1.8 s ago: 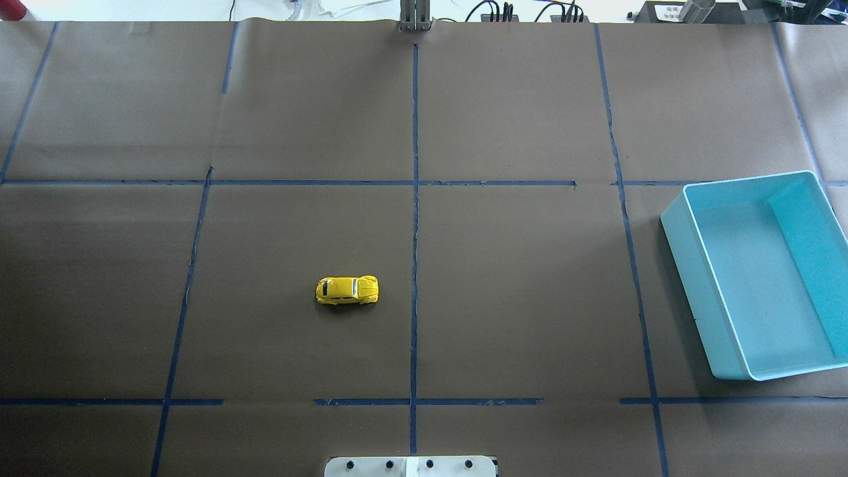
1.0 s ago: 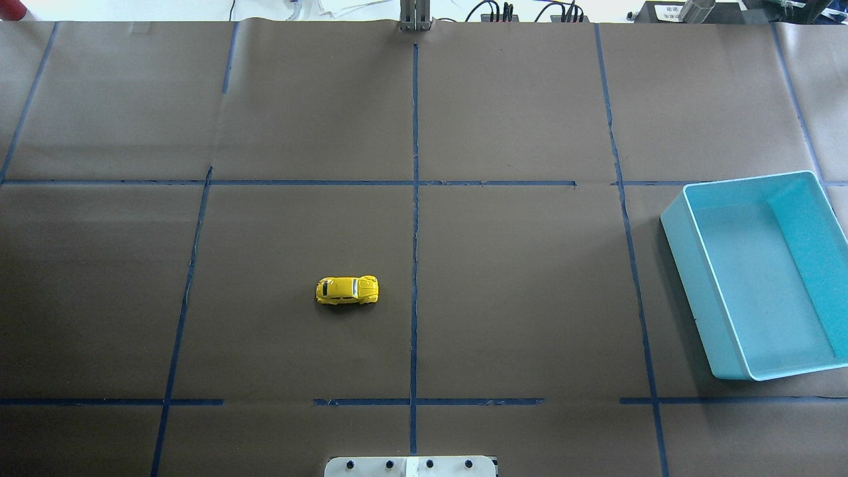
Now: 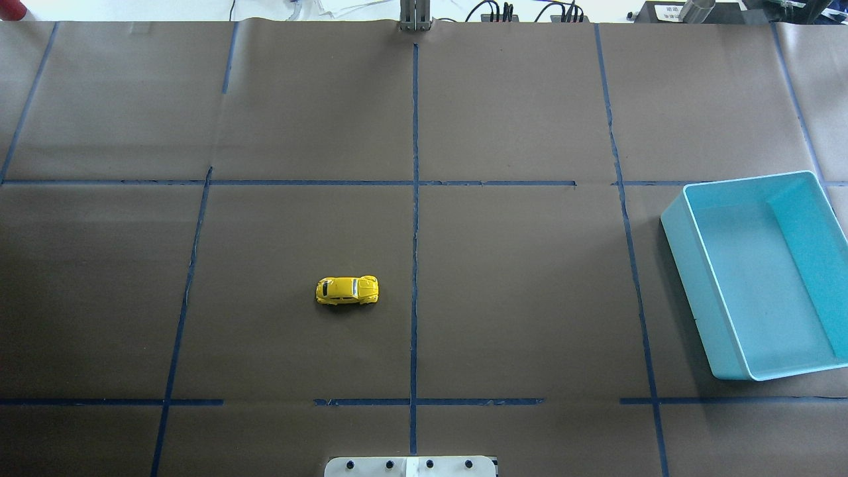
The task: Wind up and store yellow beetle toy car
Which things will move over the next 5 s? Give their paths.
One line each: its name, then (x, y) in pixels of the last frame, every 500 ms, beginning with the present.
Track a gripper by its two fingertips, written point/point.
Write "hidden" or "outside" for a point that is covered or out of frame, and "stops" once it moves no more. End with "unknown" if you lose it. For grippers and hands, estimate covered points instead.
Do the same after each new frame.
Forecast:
robot's left gripper: outside outside (84, 122)/(113, 155) (204, 154)/(218, 197) (299, 204)/(306, 252) (350, 237)/(353, 287) (352, 252)/(354, 300) (345, 251)/(348, 298) (347, 252)/(350, 294) (348, 253)/(351, 295) (351, 263)/(353, 304)

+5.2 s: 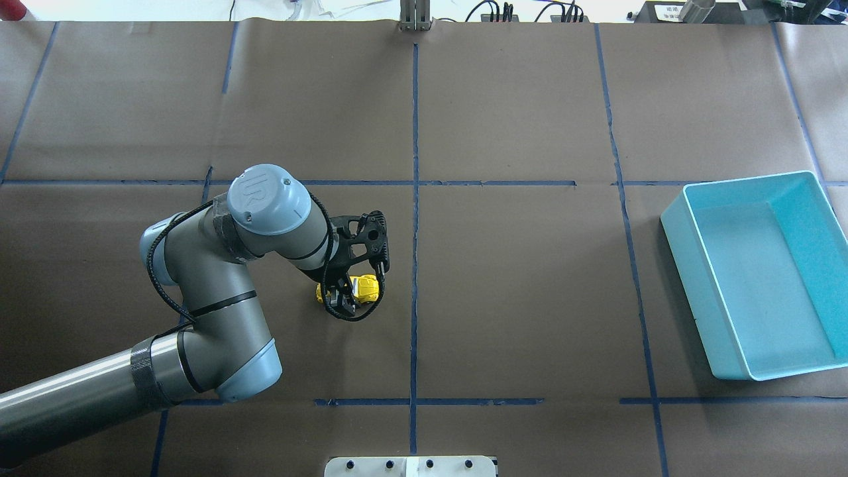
yellow beetle toy car: (347, 290) (348, 294) (350, 295) (360, 293) (381, 296) (384, 299) (374, 303) (360, 306) (353, 308) (346, 309) (342, 311)
robot's left gripper: (351, 264)/(353, 306) (355, 278)/(356, 312) (357, 284)/(358, 305) (374, 279)/(374, 301) (398, 284)/(398, 307) (400, 287)/(399, 309) (385, 290)/(383, 313) (368, 293)/(367, 316) (359, 295)/(358, 318) (354, 297)/(352, 319) (341, 292)/(338, 323)

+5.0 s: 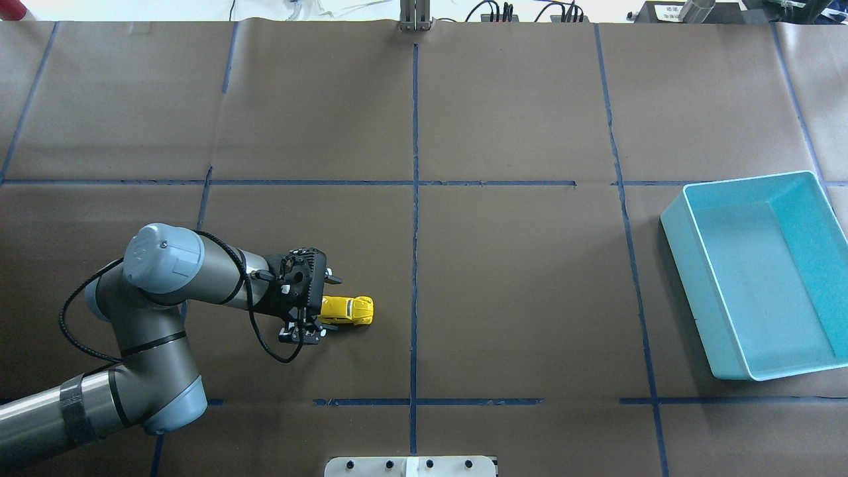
yellow beetle toy car: (342, 311) (423, 313) (533, 314) (593, 314) (606, 314) stops
robot's left gripper: (341, 292)/(338, 323) (311, 280)/(305, 332) (293, 279)/(288, 331) (270, 277)/(264, 331) (184, 257)/(186, 312) (15, 182)/(42, 233) outside outside outside outside outside
robot's right gripper: outside outside outside outside outside outside outside outside outside outside (793, 190)/(823, 187)

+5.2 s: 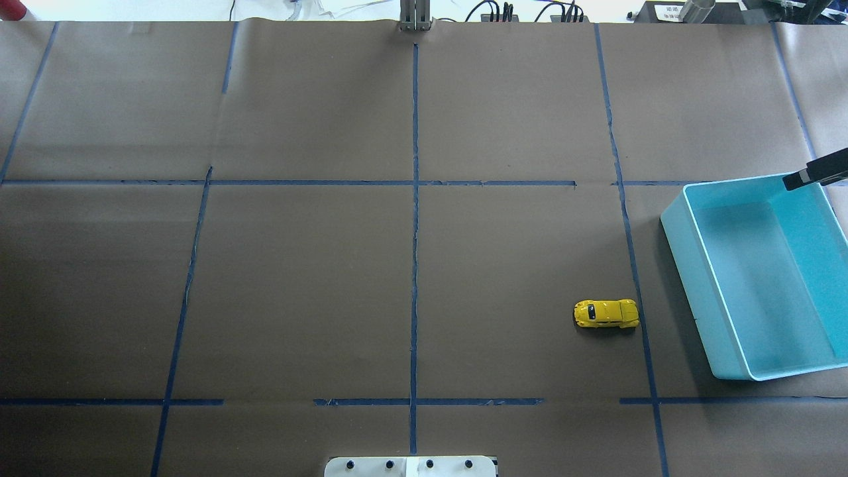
robot's right gripper: (774, 187)/(805, 182) (721, 161)/(758, 152) (644, 191)/(680, 169) (615, 240)/(635, 200) (591, 293)/(602, 242) (613, 329)/(611, 274) (616, 344)/(607, 290) (621, 342)/(609, 290) (618, 335)/(604, 285) (613, 337)/(599, 288) (615, 342)/(599, 294)

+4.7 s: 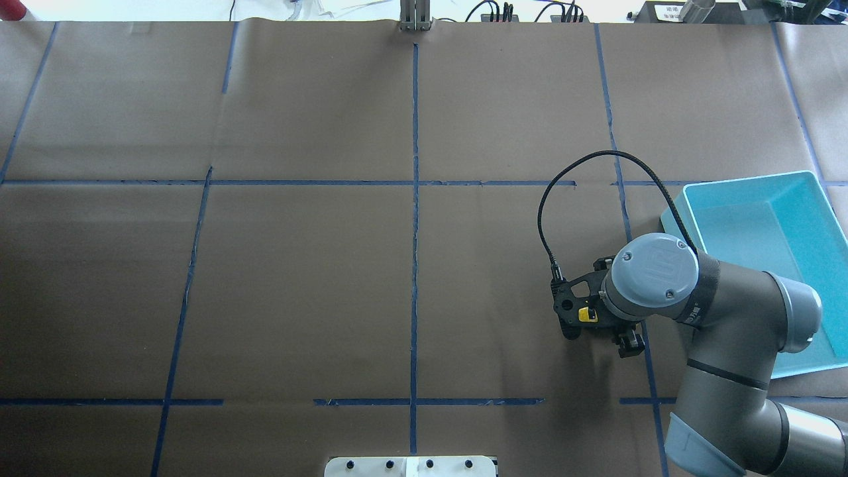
yellow beetle toy car: (606, 314) (606, 314) (611, 307) (617, 299) (638, 273) (691, 244) (750, 244) (768, 250) (766, 254) (747, 272) (741, 277)
robot's right gripper: (614, 340)/(599, 291) (615, 341)/(599, 296) (612, 331)/(603, 303) (615, 320)/(608, 296) (640, 291)/(635, 266) (697, 257)/(687, 231) (769, 257)/(755, 233) (774, 266)/(762, 242) (766, 271)/(756, 248) (752, 285)/(741, 262) (740, 291)/(729, 269)

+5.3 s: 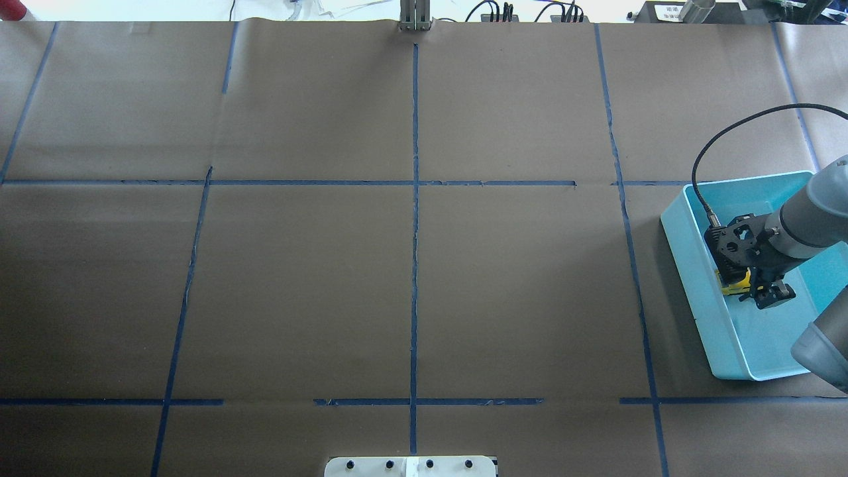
robot's right gripper: (736, 298)/(719, 263) (742, 297)/(720, 250) (788, 270)/(772, 220) outside outside outside outside outside outside stops

